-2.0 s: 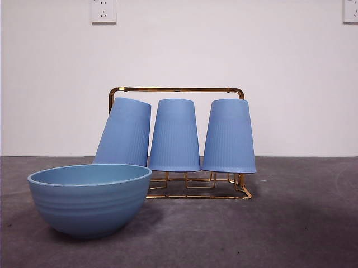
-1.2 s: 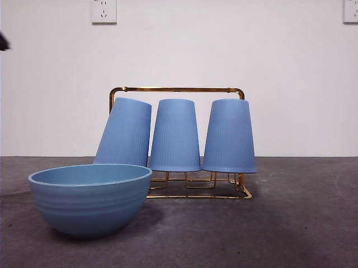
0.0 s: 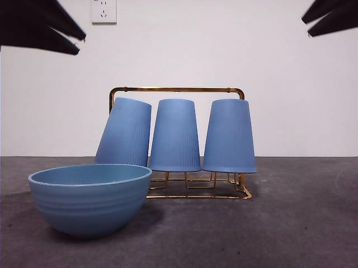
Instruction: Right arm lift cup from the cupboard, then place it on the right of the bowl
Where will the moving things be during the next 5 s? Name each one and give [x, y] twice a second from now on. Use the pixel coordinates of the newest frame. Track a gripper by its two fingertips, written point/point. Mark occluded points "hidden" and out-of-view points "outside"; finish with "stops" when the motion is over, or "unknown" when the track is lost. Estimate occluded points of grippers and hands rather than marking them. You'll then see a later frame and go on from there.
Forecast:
blue ribbed cup: [230, 136] [230, 136] [230, 136] [230, 136] [230, 136] [229, 125] [229, 95] [242, 54] [266, 70] [210, 96] [155, 100]
left gripper: [86, 39]/[78, 53] [93, 21]/[74, 64] [95, 14]/[71, 68] [85, 5]/[64, 52] [77, 0]/[58, 37] [76, 0]/[57, 37] [78, 6]/[56, 46] [90, 36]/[62, 86] [116, 58]/[85, 119] [141, 42]/[122, 116] [149, 35]/[131, 100]
right gripper: [303, 21]/[309, 35] [295, 6]/[316, 47] [270, 19]/[311, 63] [228, 60]/[278, 84] [208, 100]/[253, 109] [211, 110]/[250, 110] [211, 80]/[251, 78] [225, 37]/[268, 37] [253, 40]/[306, 50] [217, 53]/[253, 101] [168, 58]/[196, 113]

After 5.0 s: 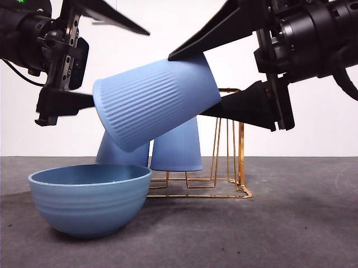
blue ribbed cup: [155, 100] [148, 85] [154, 75] [175, 80] [191, 127] [193, 166] [196, 175] stops
left gripper: [149, 34]/[130, 102] [147, 50]/[143, 59] [160, 39]/[156, 48] [186, 47]/[181, 54] [216, 102]/[209, 104] [222, 151]/[213, 148] [237, 115]/[189, 119] [228, 20]/[171, 43] outside outside outside
right gripper: [168, 59]/[196, 113] [164, 47]/[191, 111] [185, 34]/[220, 113] [225, 18]/[252, 106] outside outside outside outside outside outside outside

